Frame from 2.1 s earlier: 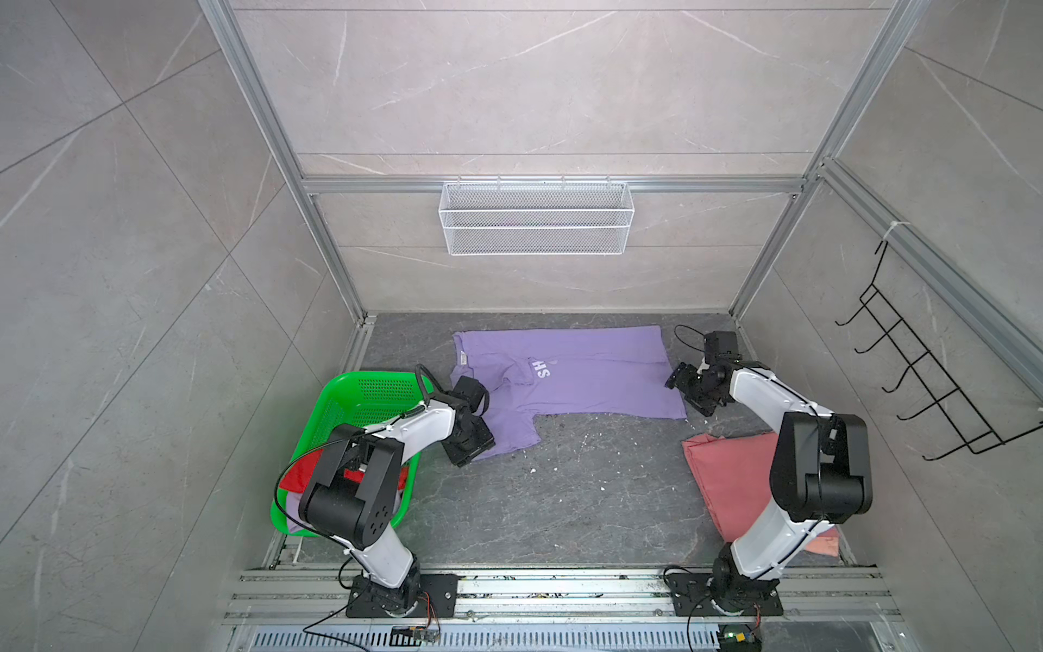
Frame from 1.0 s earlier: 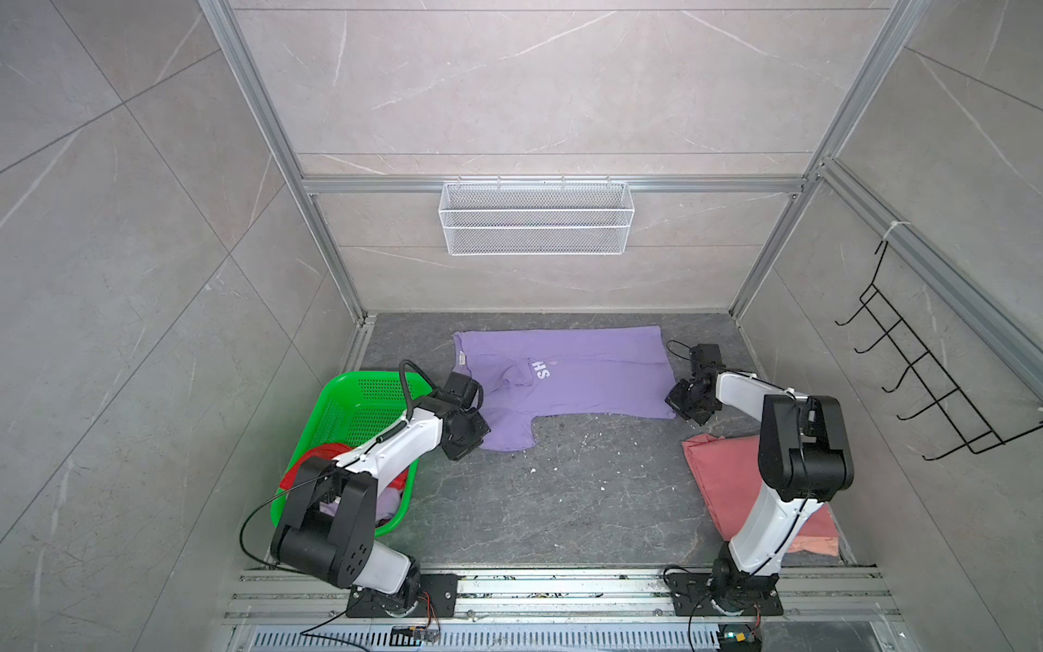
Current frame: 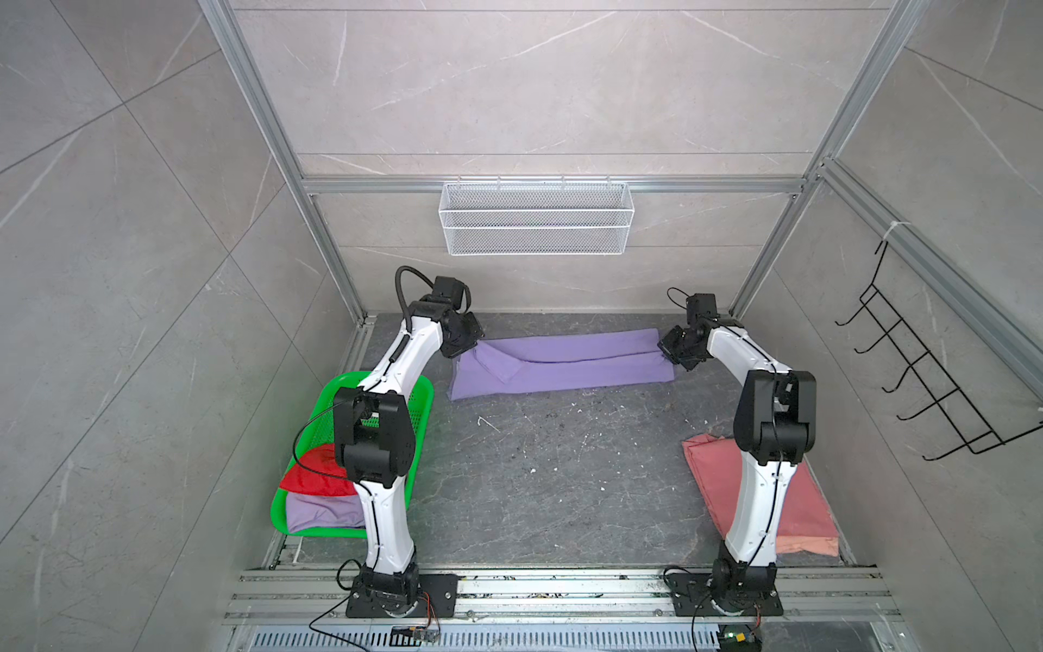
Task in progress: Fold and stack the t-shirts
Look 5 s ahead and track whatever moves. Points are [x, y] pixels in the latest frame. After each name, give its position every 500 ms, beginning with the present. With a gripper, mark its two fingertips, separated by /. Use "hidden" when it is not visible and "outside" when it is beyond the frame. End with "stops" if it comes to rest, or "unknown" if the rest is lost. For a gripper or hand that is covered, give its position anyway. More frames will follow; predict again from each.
robot's left gripper: [474, 341]/[474, 340] [473, 335]/[474, 335] [458, 341]/[476, 328] [495, 379]/[512, 364] [502, 370]/[513, 358] [514, 351]/[514, 351] [516, 341]/[527, 331] [494, 338]/[508, 327] [495, 365]/[511, 350] [504, 341]/[518, 326] [490, 362]/[505, 346]
robot's right gripper: [665, 354]/[665, 355] [659, 349]/[660, 350] [659, 336]/[668, 350] [661, 358]/[671, 372] [663, 366]/[673, 381] [663, 366]/[674, 380] [663, 368]/[675, 382] [663, 367]/[674, 382] [649, 345]/[660, 360] [642, 349]/[653, 363] [625, 330]/[636, 342]

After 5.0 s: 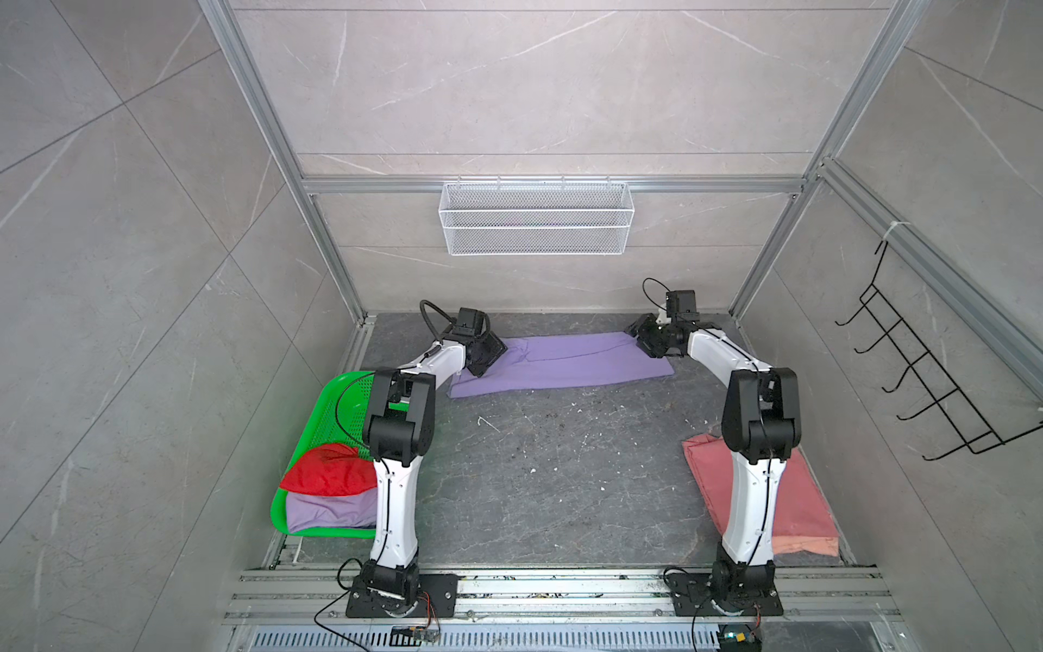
purple t-shirt: [561, 362] [562, 363] [583, 377] [574, 417] [575, 417] [574, 416] stops
robot's left gripper: [490, 362]/[505, 346] [481, 381]/[496, 364] [495, 349]/[510, 333] [512, 343]/[528, 329] [528, 360]/[546, 348] [532, 358]/[549, 345] [547, 350]/[562, 339] [537, 358]/[557, 345] [507, 446]/[534, 433] [510, 516]/[538, 504] [532, 511]/[552, 502]
robot's right gripper: [625, 330]/[636, 342] [608, 353]/[620, 364] [607, 398]/[621, 407] [568, 442]/[586, 449] [582, 441]/[600, 449] [566, 474]/[585, 479] [548, 483]/[568, 486] [569, 436]/[603, 443] [621, 459]/[658, 476] [602, 500]/[632, 515] [599, 493]/[625, 509]

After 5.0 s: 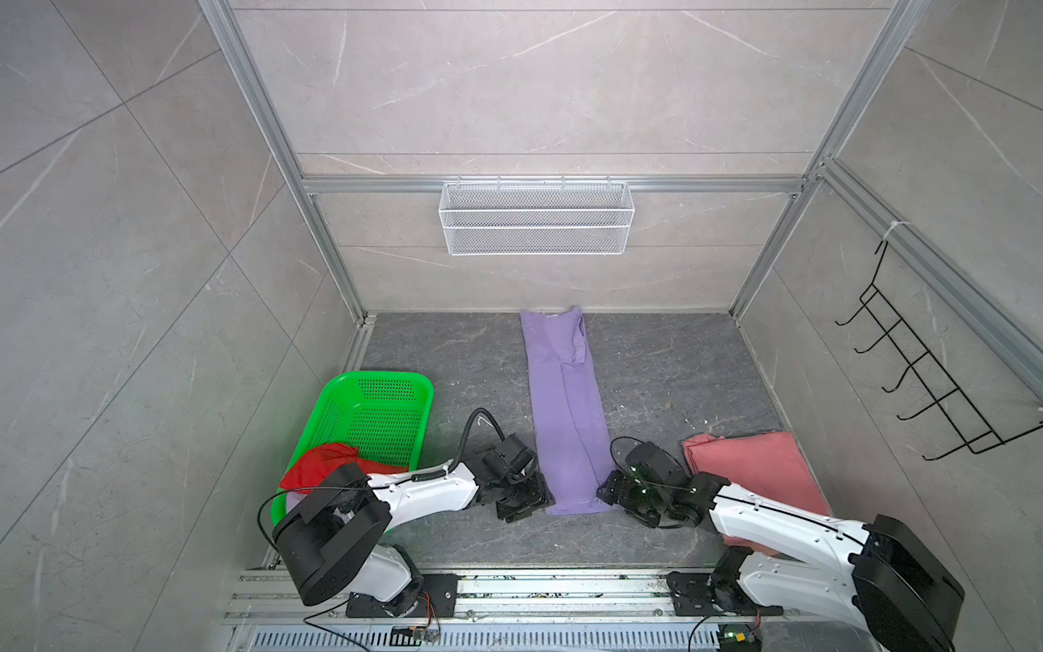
purple t-shirt: [567, 412] [567, 412] [567, 411] [561, 381] [557, 370] [554, 363] [554, 363] [554, 363] [554, 363] [553, 369] [551, 396]
robot's left gripper: [531, 512]/[552, 502] [542, 510]/[549, 506] [550, 497]/[550, 496] [549, 430]/[549, 430] [535, 365]/[535, 364] [528, 353]/[532, 347] [503, 356]/[514, 340] [499, 423]/[515, 406] [513, 426]/[526, 409] [526, 412]/[526, 412] [527, 459]/[528, 459]
robot's right gripper: [598, 493]/[625, 509] [606, 501]/[614, 506] [608, 494]/[611, 496] [587, 429]/[589, 430] [578, 378]/[580, 379] [572, 359]/[579, 364] [589, 357]/[600, 367] [585, 409]/[600, 424] [575, 408]/[587, 424] [575, 412]/[577, 415] [584, 453]/[586, 454]

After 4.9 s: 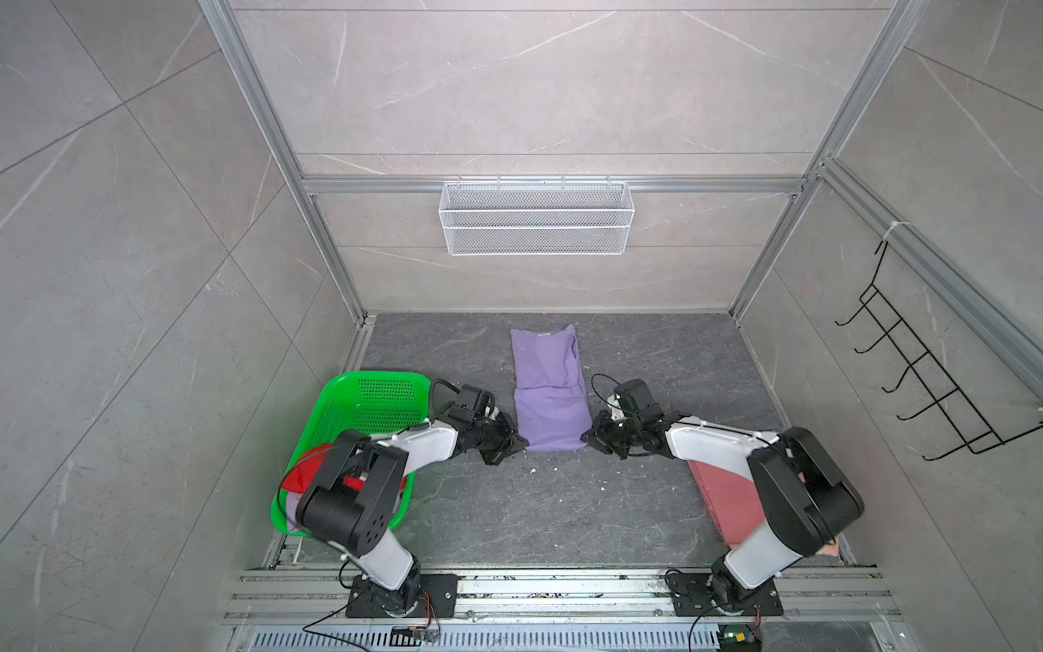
purple t-shirt: [549, 390] [556, 422] [556, 400] [556, 379] [560, 377] [570, 396] [573, 409] [571, 400] [586, 386] [595, 382] [603, 380]
robot's left gripper: [526, 446]/[527, 445] [529, 466]/[529, 466] [534, 394]/[534, 394] [534, 352]/[534, 351] [534, 358]/[534, 357] [549, 416]/[549, 416] [548, 419]/[548, 419] [556, 362]/[556, 361] [559, 342]/[563, 334] [549, 355]/[556, 344] [564, 379]/[579, 370]
robot's right gripper: [582, 439]/[583, 440] [588, 463]/[590, 465] [575, 400]/[577, 402] [574, 367]/[575, 369] [576, 369]/[578, 371] [596, 429]/[598, 431] [602, 421]/[605, 424] [600, 386]/[603, 389] [609, 366]/[611, 368] [632, 366]/[635, 379] [636, 358]/[651, 381]

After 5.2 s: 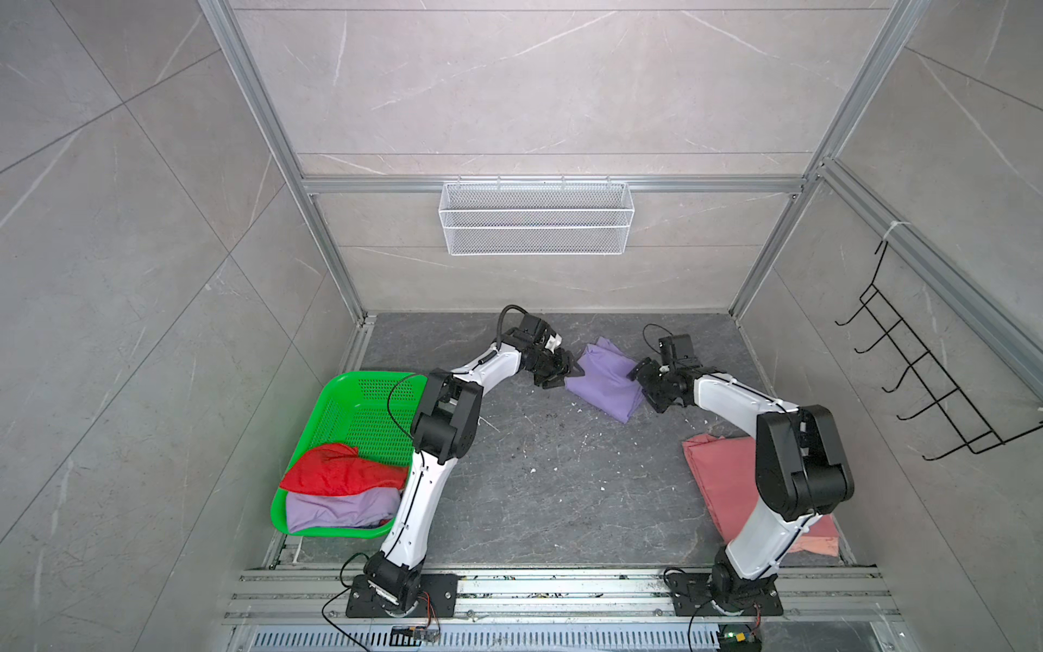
purple t-shirt: [606, 380] [591, 392] [583, 423] [582, 432] [582, 432] [582, 432] [587, 422] stops
robot's left gripper: [569, 380]/[584, 372] [571, 402]/[572, 402] [544, 451]/[560, 444] [530, 421]/[545, 414] [535, 417]/[550, 410] [546, 408]/[547, 407] [555, 394]/[555, 394] [545, 391]/[553, 387] [531, 377]/[548, 369] [553, 426]/[573, 418] [551, 446]/[568, 435]
robot's right gripper: [628, 376]/[646, 397] [605, 395]/[620, 407] [596, 426]/[616, 437] [590, 391]/[610, 398] [588, 393]/[608, 399] [592, 399]/[595, 399] [612, 382]/[613, 382] [605, 388]/[608, 389] [608, 380]/[618, 385] [598, 428]/[612, 437] [597, 445]/[611, 453]

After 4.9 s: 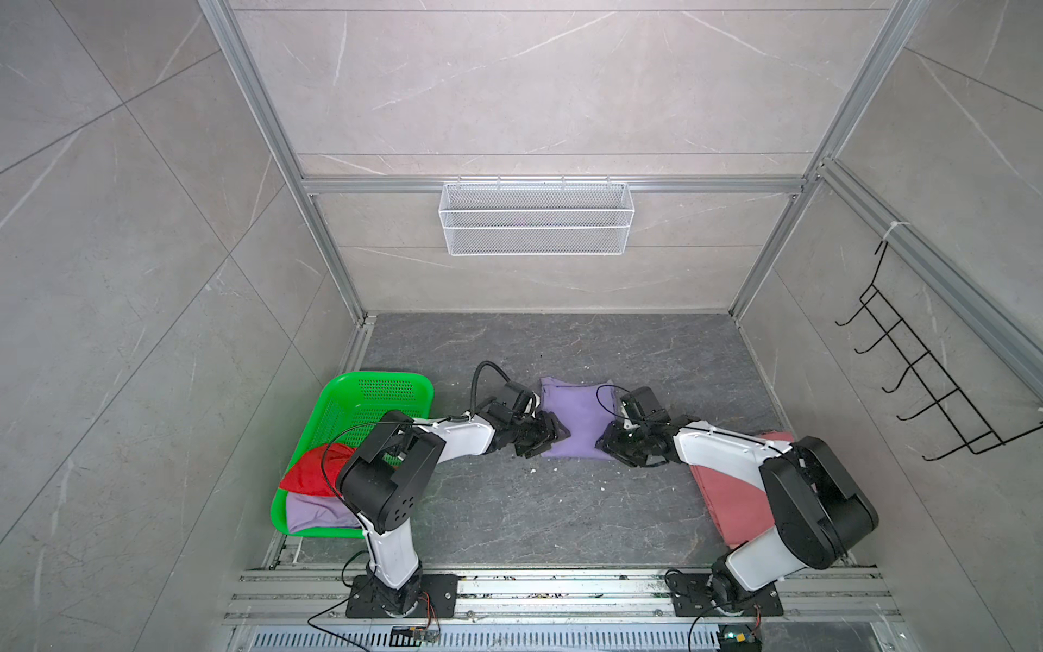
purple t-shirt: [580, 419] [580, 419] [580, 421] [586, 419] [591, 416] [587, 417] [578, 420] [580, 436] [581, 447] [577, 444] [575, 438]
robot's left gripper: [551, 445]/[568, 435] [551, 436]/[569, 426] [561, 386]/[578, 377] [544, 394]/[560, 382] [544, 385]/[561, 377] [555, 395]/[570, 390] [558, 402]/[558, 402] [541, 443]/[542, 441] [527, 471]/[543, 450] [550, 481]/[567, 460] [567, 474]/[578, 450]
robot's right gripper: [596, 445]/[611, 453] [600, 438]/[616, 446] [579, 381]/[595, 390] [596, 390]/[611, 399] [599, 373]/[617, 383] [621, 404]/[640, 421] [627, 424]/[645, 443] [604, 440]/[621, 462] [587, 460]/[601, 478] [591, 463]/[595, 467] [586, 452]/[590, 457]

